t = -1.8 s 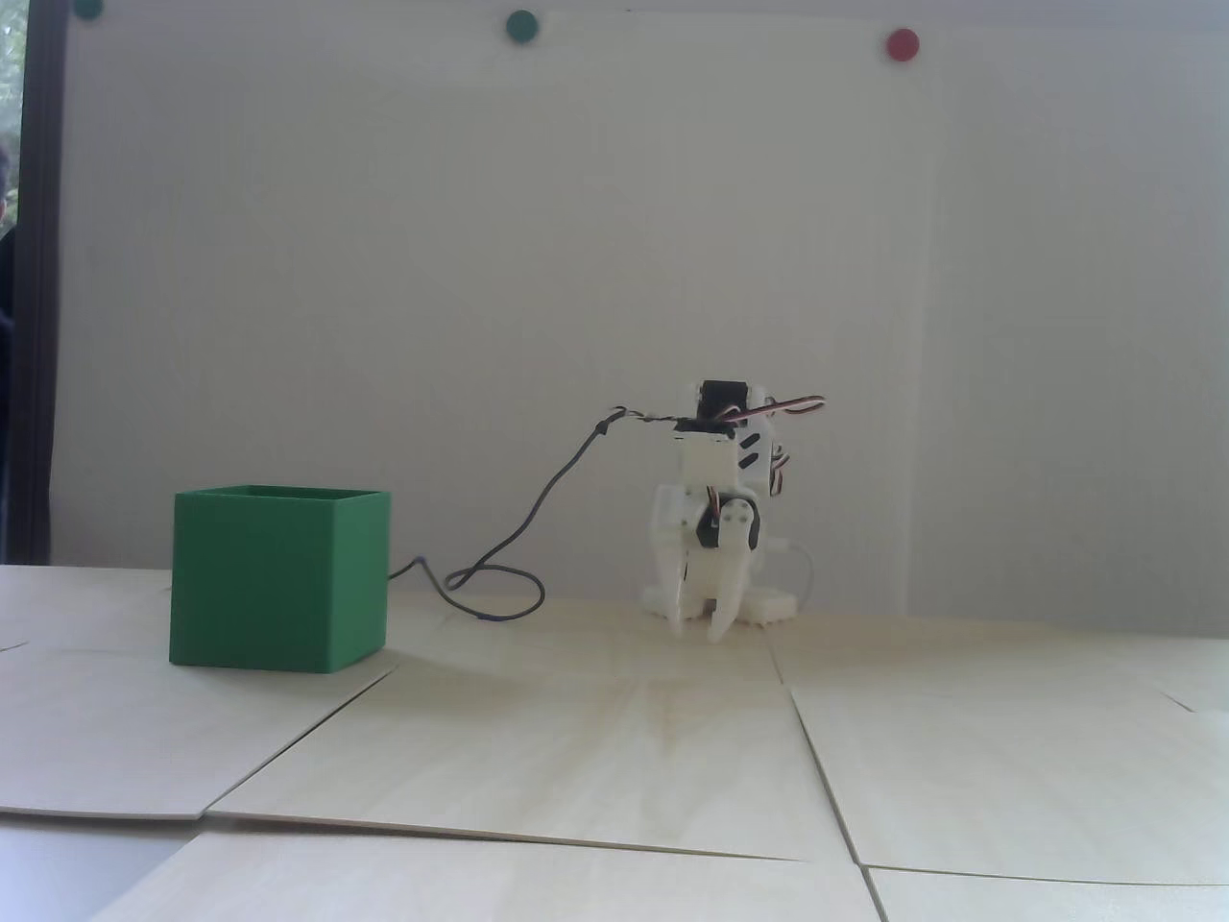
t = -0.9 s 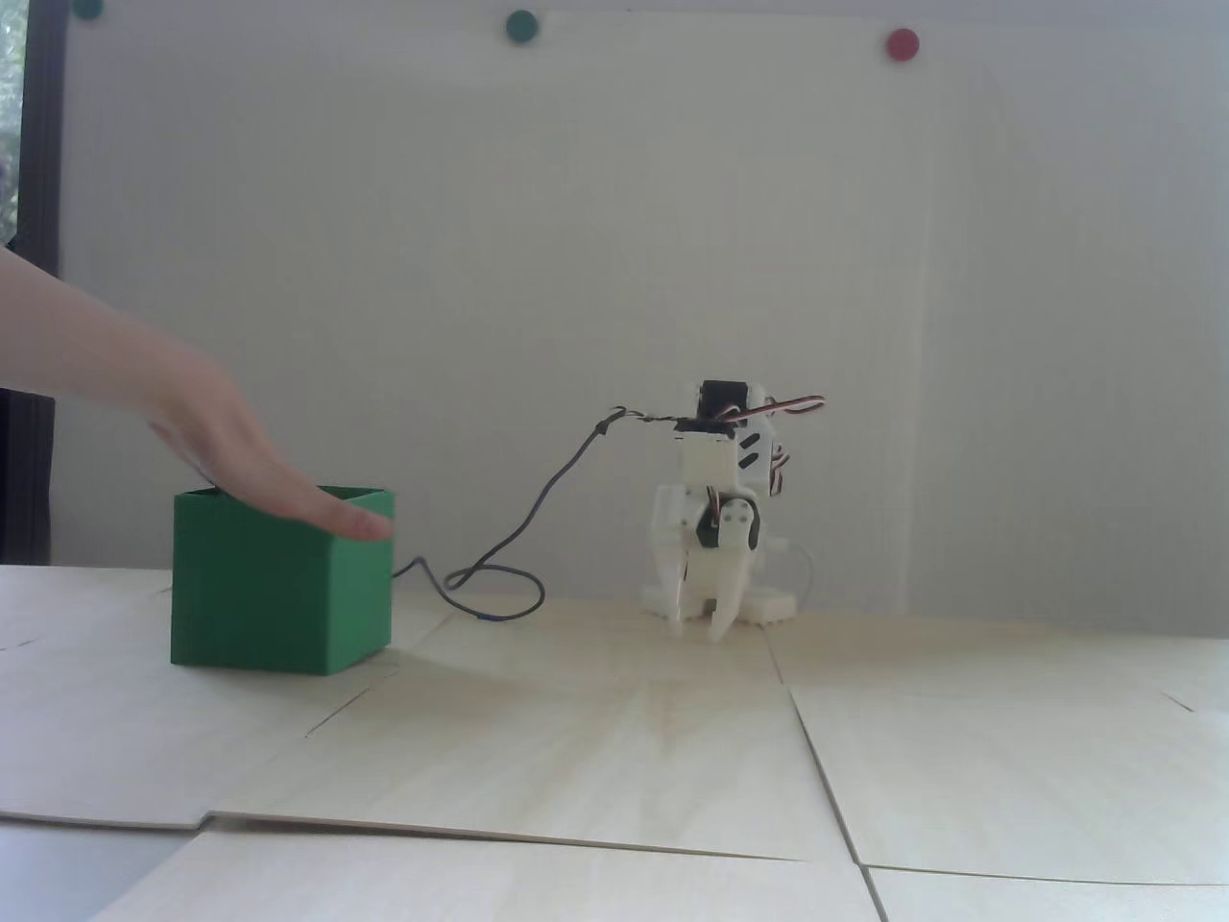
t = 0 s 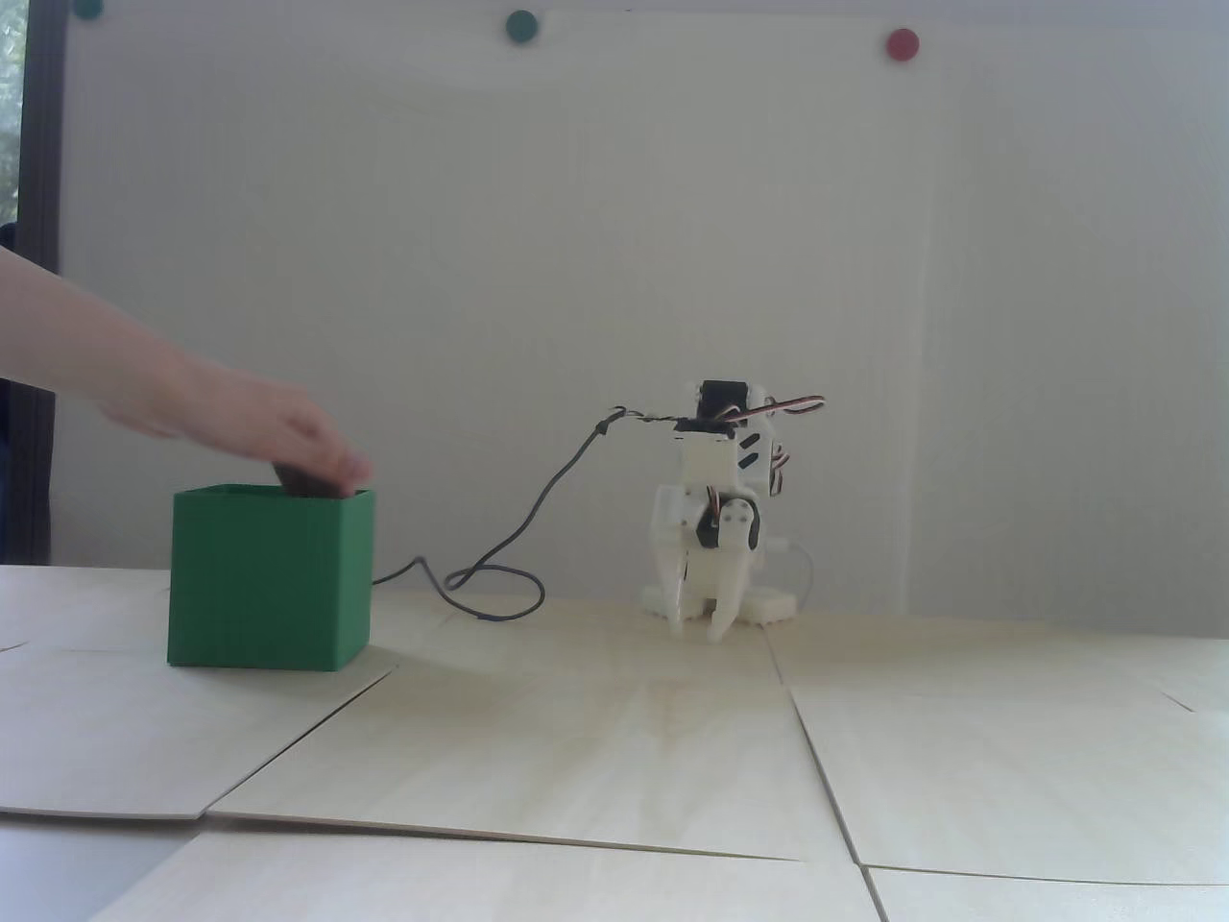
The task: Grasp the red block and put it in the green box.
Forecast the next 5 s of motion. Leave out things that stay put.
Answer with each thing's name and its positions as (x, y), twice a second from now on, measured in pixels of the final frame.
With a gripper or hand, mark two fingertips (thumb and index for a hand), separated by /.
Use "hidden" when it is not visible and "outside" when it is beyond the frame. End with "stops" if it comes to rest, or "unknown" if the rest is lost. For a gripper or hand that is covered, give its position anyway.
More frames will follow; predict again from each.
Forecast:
red block: (313, 480) hidden hidden hidden hidden hidden hidden hidden hidden hidden (621, 674)
human hand: (367, 473)/(342, 490) (141, 79)/(228, 114) outside outside (87, 522)/(250, 496) (93, 520)/(243, 492) (99, 519)/(236, 489) outside outside outside (357, 528)/(451, 511)

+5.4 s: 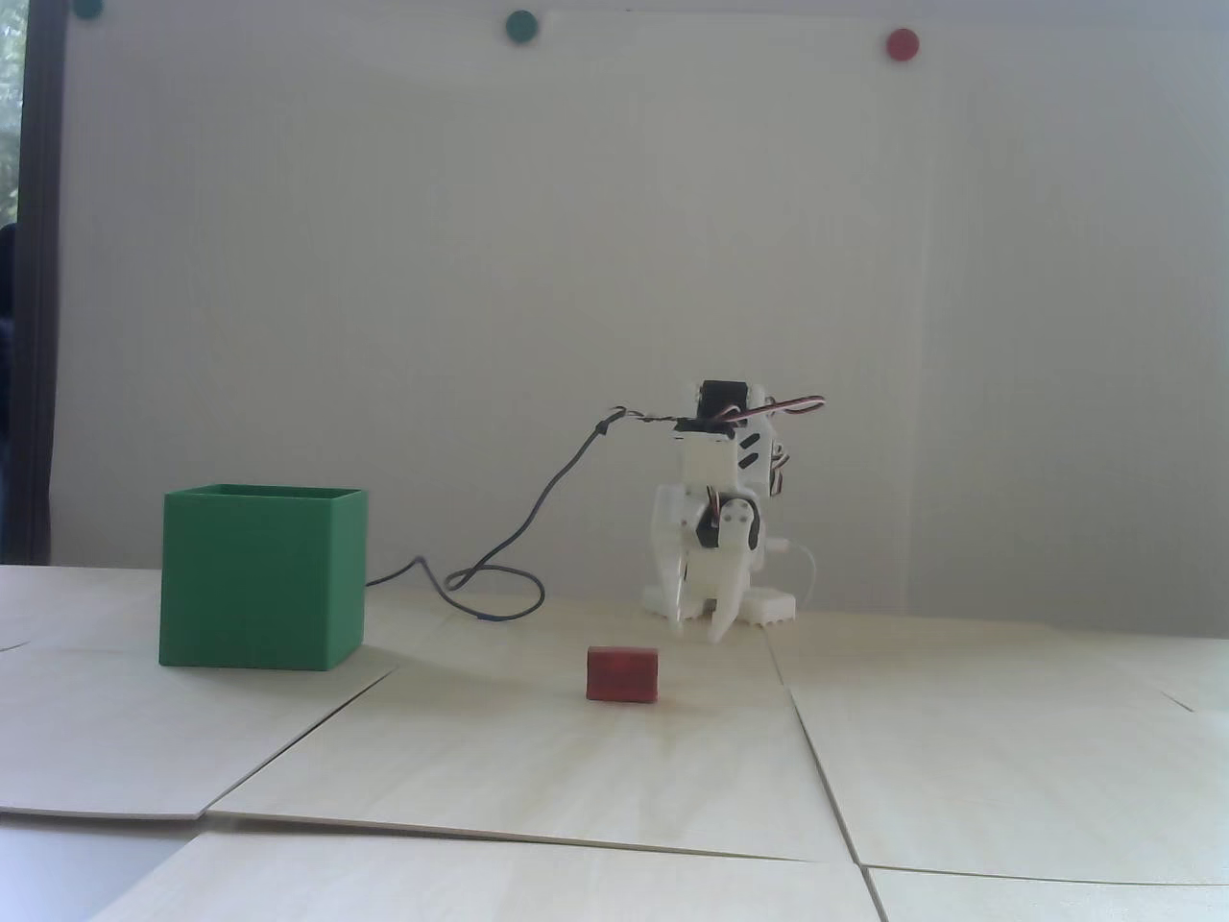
white robot gripper: (678, 636)/(714, 640) (678, 636)/(714, 640) (680, 591)/(716, 593) (678, 538)/(715, 538) (658, 526)/(706, 526) (643, 604)/(720, 606) (653, 620)/(736, 626) (651, 619)/(733, 625) (610, 616)/(687, 624) (624, 621)/(701, 631) (638, 626)/(716, 638)

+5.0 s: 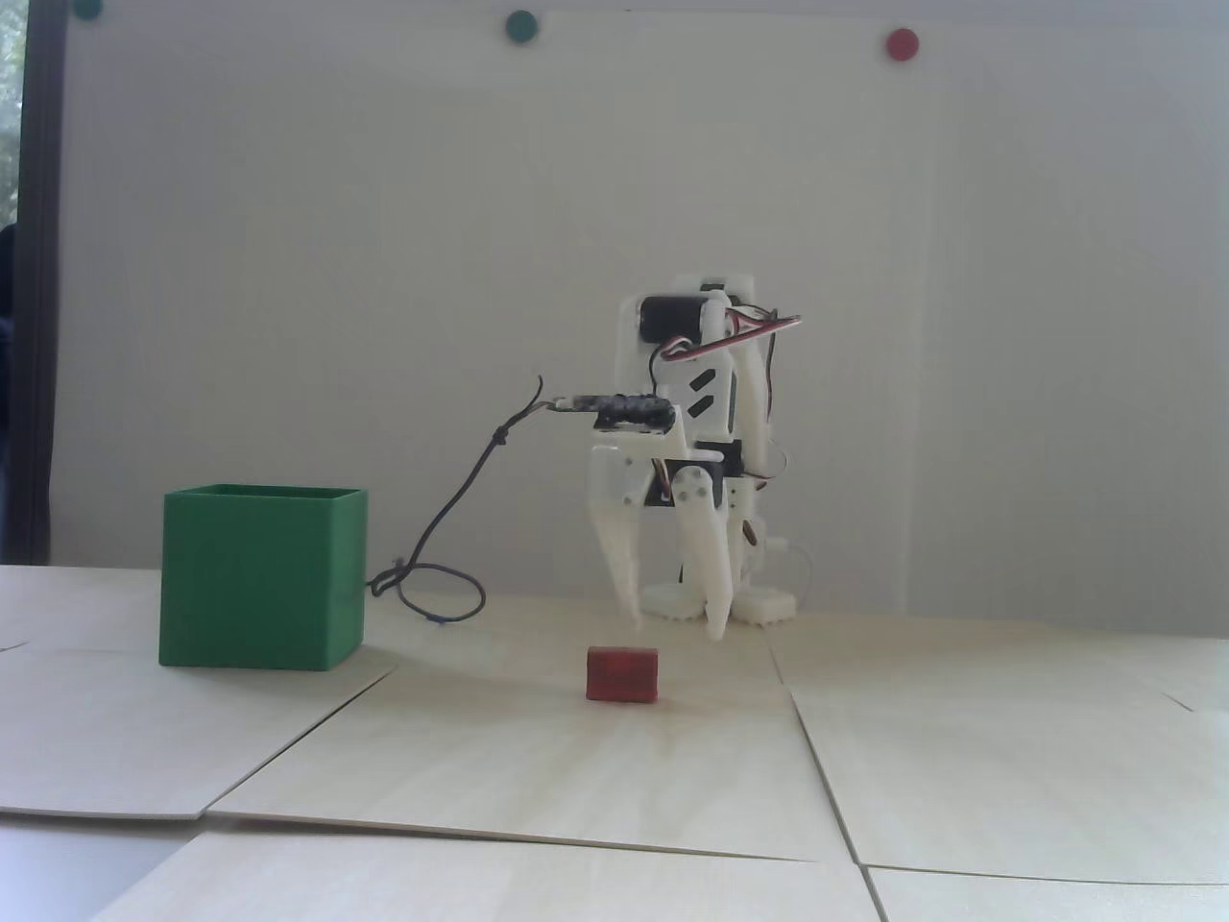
white robot gripper: (638, 626)/(716, 638) (629, 607)/(710, 615) (620, 618)/(702, 627) (611, 620)/(694, 629) (613, 616)/(695, 627) (609, 609)/(691, 620) (604, 611)/(687, 623) (600, 614)/(683, 625) (593, 617)/(678, 628) stops

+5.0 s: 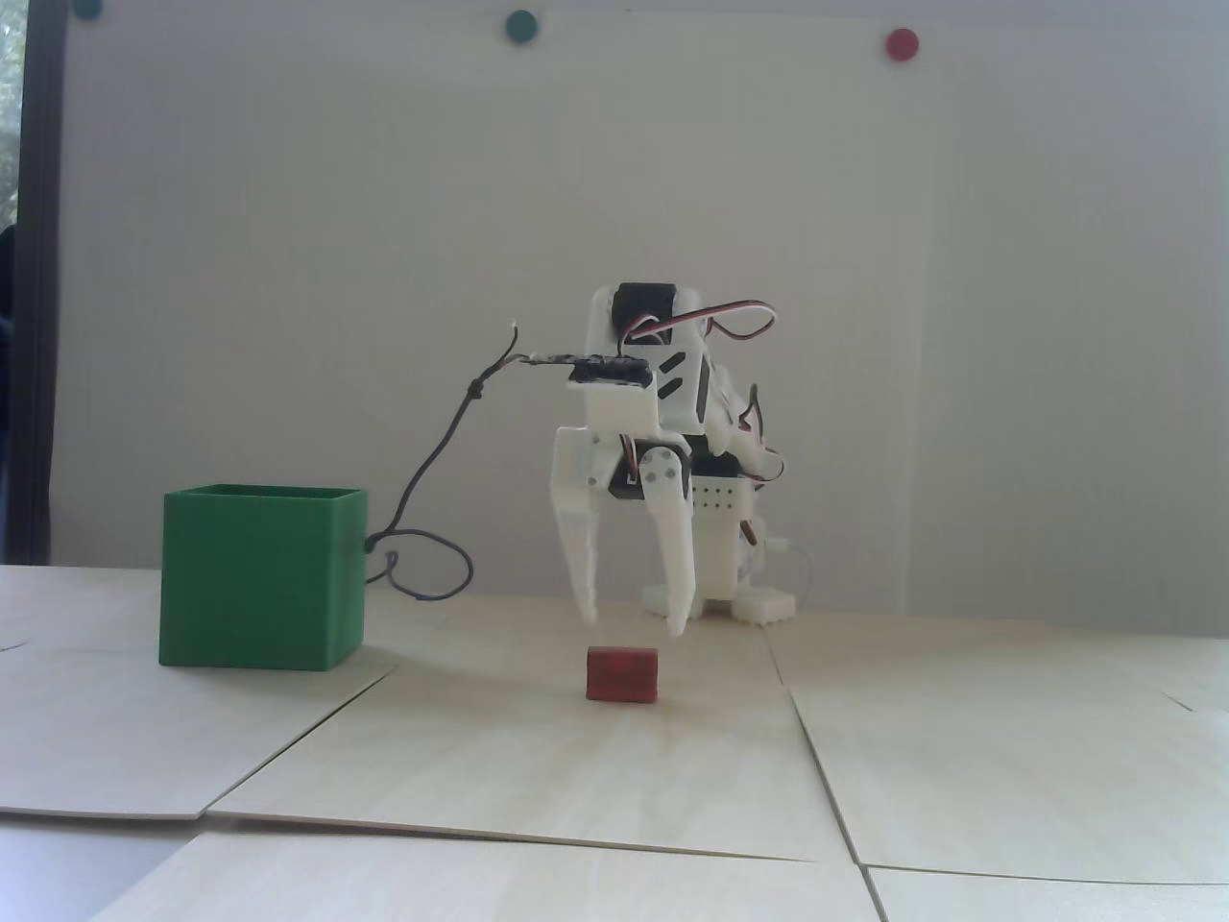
white robot gripper: (592, 622)/(678, 634) (593, 622)/(678, 636) (593, 622)/(678, 636) (578, 622)/(662, 634) (566, 622)/(655, 632) (566, 622)/(679, 630) (567, 623)/(686, 629) (571, 624)/(690, 631) (571, 634)/(691, 643) (570, 647)/(691, 657) (569, 658)/(690, 667)

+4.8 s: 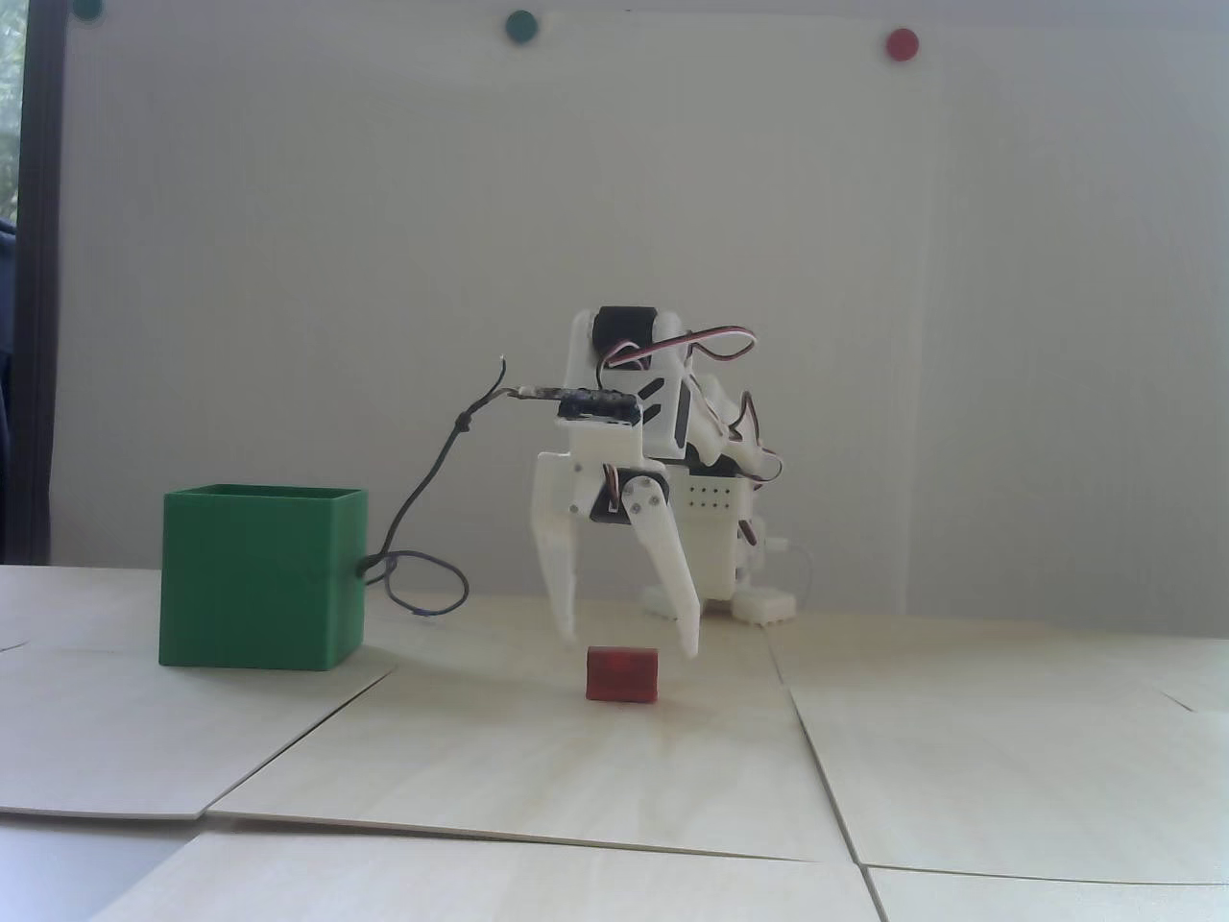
red block: (622, 674) (622, 674) (623, 675) (626, 669) (612, 612) (501, 492) (424, 433) (348, 375) (311, 374) (305, 396) hidden
white robot gripper: (570, 647)/(691, 657) (570, 669)/(691, 676) (578, 675)/(698, 680) (586, 685)/(691, 694) (571, 631)/(657, 637) (468, 508)/(540, 514) (395, 445)/(453, 453) (323, 382)/(367, 391) (288, 380)/(327, 390) (282, 406)/(319, 410) (339, 401)/(383, 395)

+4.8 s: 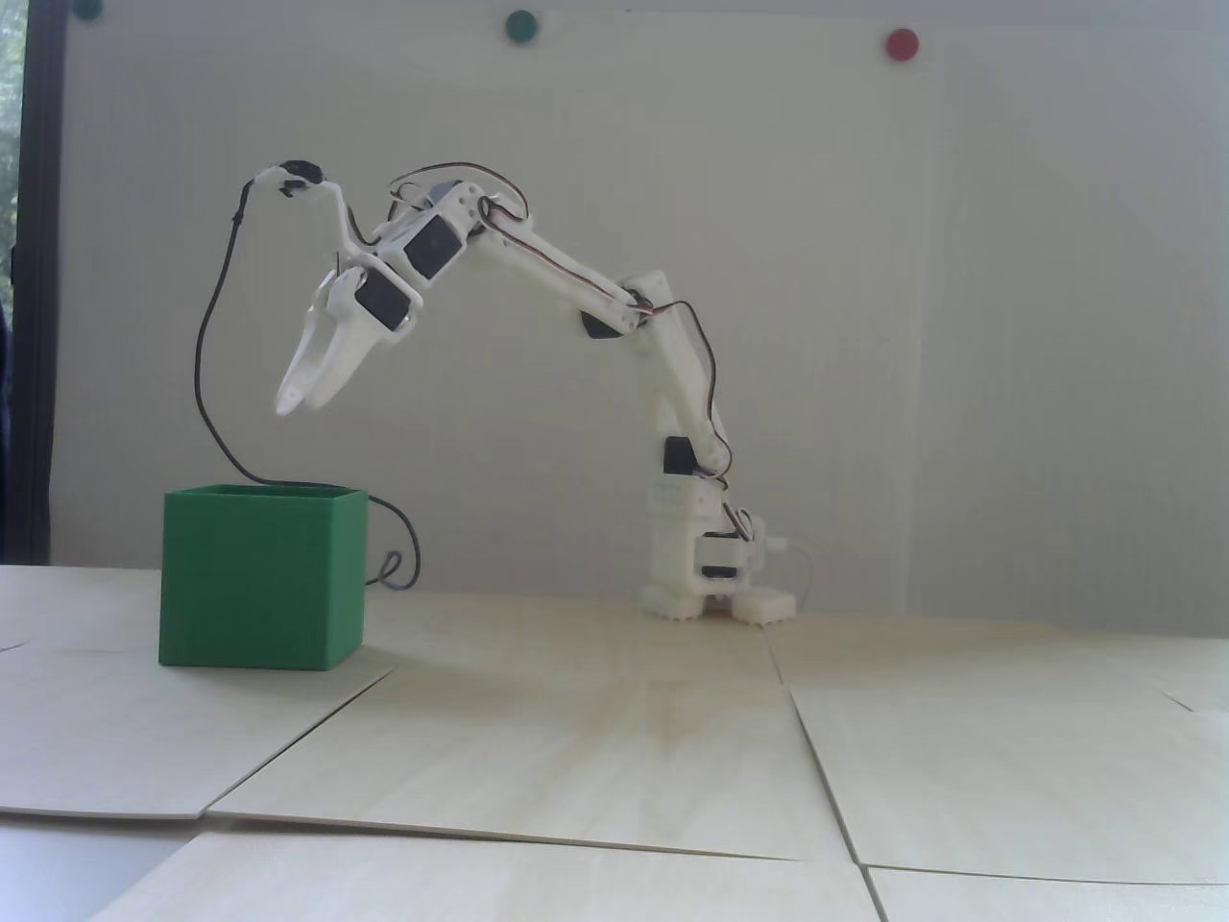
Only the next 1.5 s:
white robot gripper: (280, 411)/(313, 405) (428, 386)/(488, 380) (634, 459)/(657, 459) (674, 580)/(693, 582)

